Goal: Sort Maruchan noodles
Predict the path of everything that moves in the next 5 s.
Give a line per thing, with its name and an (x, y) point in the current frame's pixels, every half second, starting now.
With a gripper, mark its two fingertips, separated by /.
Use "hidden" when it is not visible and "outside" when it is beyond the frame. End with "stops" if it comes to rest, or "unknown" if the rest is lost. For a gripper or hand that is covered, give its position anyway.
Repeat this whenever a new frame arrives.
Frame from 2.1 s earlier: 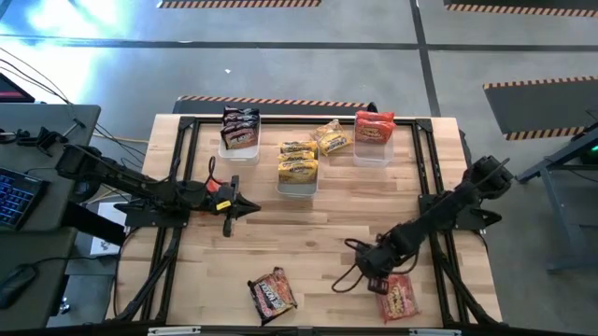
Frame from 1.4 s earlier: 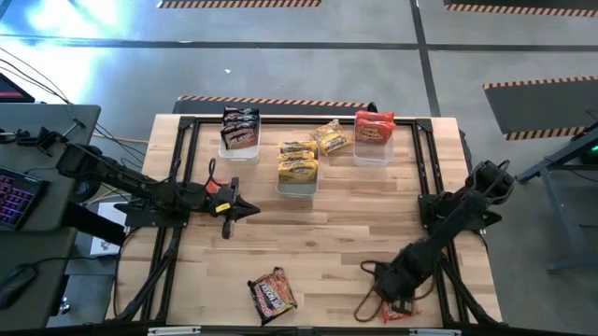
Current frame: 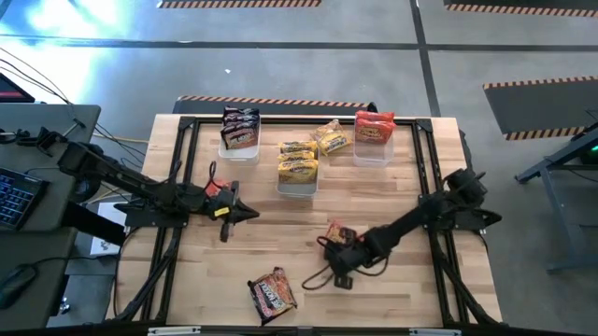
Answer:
red noodle packet: (340, 240) (340, 239) (333, 247) (327, 265) (329, 264) stops
robot's left gripper: (259, 215)/(259, 215) (279, 229)/(279, 229) (299, 239)/(300, 244) (295, 243)/(297, 252) (292, 255)/(292, 264) (294, 253)/(297, 259) (307, 259)/(309, 267) (308, 262)/(306, 272) (310, 258)/(308, 268) (307, 265)/(307, 265) (314, 251)/(314, 251)
robot's right gripper: (332, 262)/(332, 262) (354, 237)/(354, 237) (337, 237)/(337, 237) (342, 246)/(342, 246) (342, 244)/(342, 244) (342, 243)/(342, 243) (341, 243)/(341, 243) (340, 244)/(340, 244) (339, 244)/(339, 244) (339, 245)/(340, 244) (337, 252)/(339, 238)

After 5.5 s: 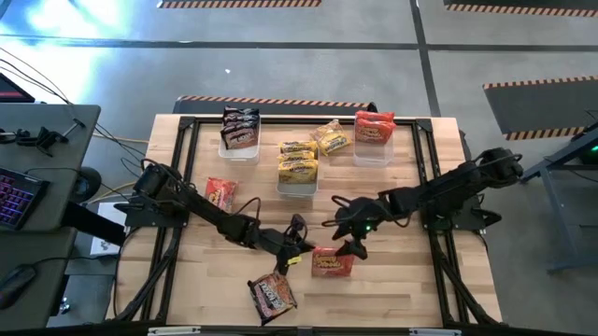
red noodle packet: (333, 262) (332, 261) (332, 262) (330, 262) (328, 261) (331, 243) (351, 186) (376, 136) (377, 130) (374, 132) (373, 135)
robot's left gripper: (315, 248)/(315, 248) (315, 247)/(315, 247) (315, 247)/(315, 247) (316, 246)/(316, 246) (316, 243)/(316, 243) (298, 239)/(297, 244) (282, 240)/(281, 243) (279, 247)/(279, 247) (277, 228)/(277, 228) stops
robot's right gripper: (335, 255)/(333, 241) (331, 262)/(330, 250) (329, 259)/(328, 252) (330, 264)/(330, 254) (329, 260)/(329, 256) (329, 256)/(329, 252) (351, 187)/(350, 181) (379, 136)/(379, 131) stops

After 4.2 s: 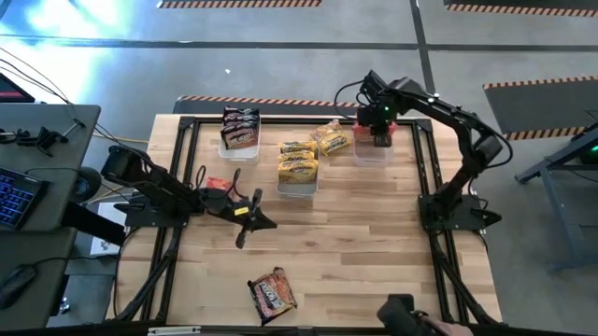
robot's right gripper: (373, 134)/(373, 130) (371, 137)/(372, 132) (376, 136)/(377, 126) (375, 135)/(376, 123) (375, 149)/(375, 149) (375, 153)/(375, 153) (373, 149)/(373, 149) (375, 146)/(376, 144) (373, 150)/(376, 144) (374, 156)/(379, 148) (348, 143)/(352, 130)

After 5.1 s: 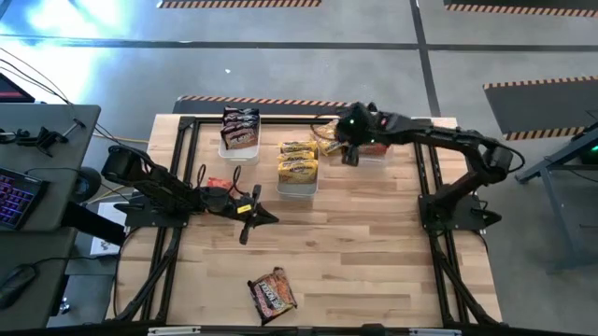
yellow noodle packet: (331, 138) (331, 138) (331, 138) (331, 138) (326, 130) (321, 122) (328, 171) (335, 219) (336, 248) (333, 245) (327, 239)
robot's left gripper: (278, 221)/(278, 221) (278, 221)/(278, 222) (278, 222)/(278, 222) (278, 220)/(278, 220) (279, 220)/(279, 220) (278, 222)/(278, 222) (278, 223)/(278, 223) (281, 228)/(281, 228) (285, 237)/(285, 237) (283, 241)/(283, 241) (282, 240)/(282, 244)
robot's right gripper: (340, 146)/(343, 132) (332, 153)/(333, 141) (328, 150)/(329, 143) (328, 145)/(328, 145) (321, 132)/(321, 132) (322, 126)/(322, 126) (331, 193)/(331, 193) (320, 219)/(320, 219) (365, 244)/(366, 240) (341, 258)/(341, 258) (353, 243)/(353, 243)

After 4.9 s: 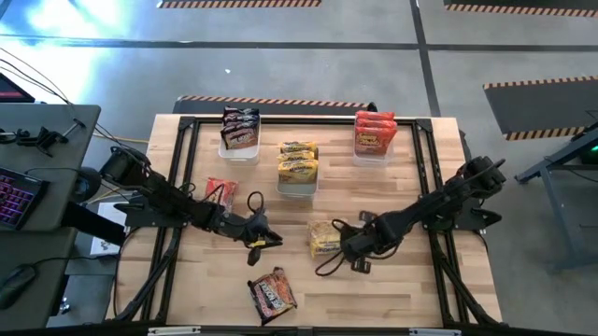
yellow noodle packet: (328, 239) (322, 238) (316, 237) (318, 238) (307, 242) (316, 245) (316, 248) (312, 249) (309, 249) (305, 251) (302, 252)
robot's left gripper: (282, 241)/(282, 244) (282, 240)/(282, 243) (284, 236)/(285, 246) (297, 234)/(298, 244) (301, 228)/(301, 228) (310, 232)/(310, 232) (310, 235)/(310, 235) stops
robot's right gripper: (354, 245)/(354, 245) (320, 255)/(320, 255) (336, 234)/(336, 234) (343, 233)/(343, 233) (325, 251)/(325, 251) (333, 235)/(336, 222) (320, 236)/(323, 225) (314, 252)/(314, 242) (306, 254)/(308, 243) (302, 263)/(305, 251) (300, 258)/(302, 252)

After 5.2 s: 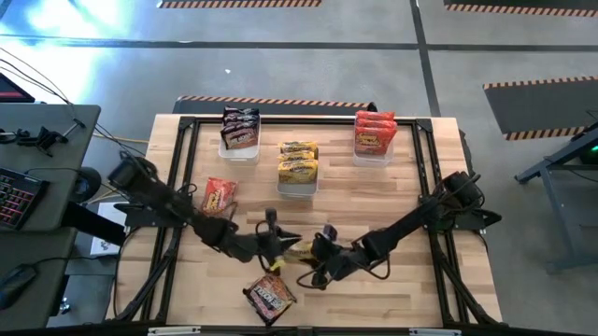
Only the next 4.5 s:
yellow noodle packet: (301, 253) (295, 251) (292, 248) (292, 248) (292, 245) (294, 217) (299, 180) (298, 173) (300, 177) (299, 179)
robot's left gripper: (303, 235)/(303, 237) (284, 240)/(283, 252) (287, 234)/(286, 253) (294, 237)/(291, 255) (289, 244)/(288, 250) (285, 219)/(283, 225) (294, 171)/(293, 177) (298, 172)/(296, 177) (299, 174)/(298, 180) (300, 169)/(298, 179)
robot's right gripper: (300, 257)/(301, 251) (296, 251)/(297, 244) (293, 252)/(293, 246) (291, 253)/(291, 246) (291, 253)/(291, 242) (310, 247)/(311, 235) (322, 239)/(322, 239) stops

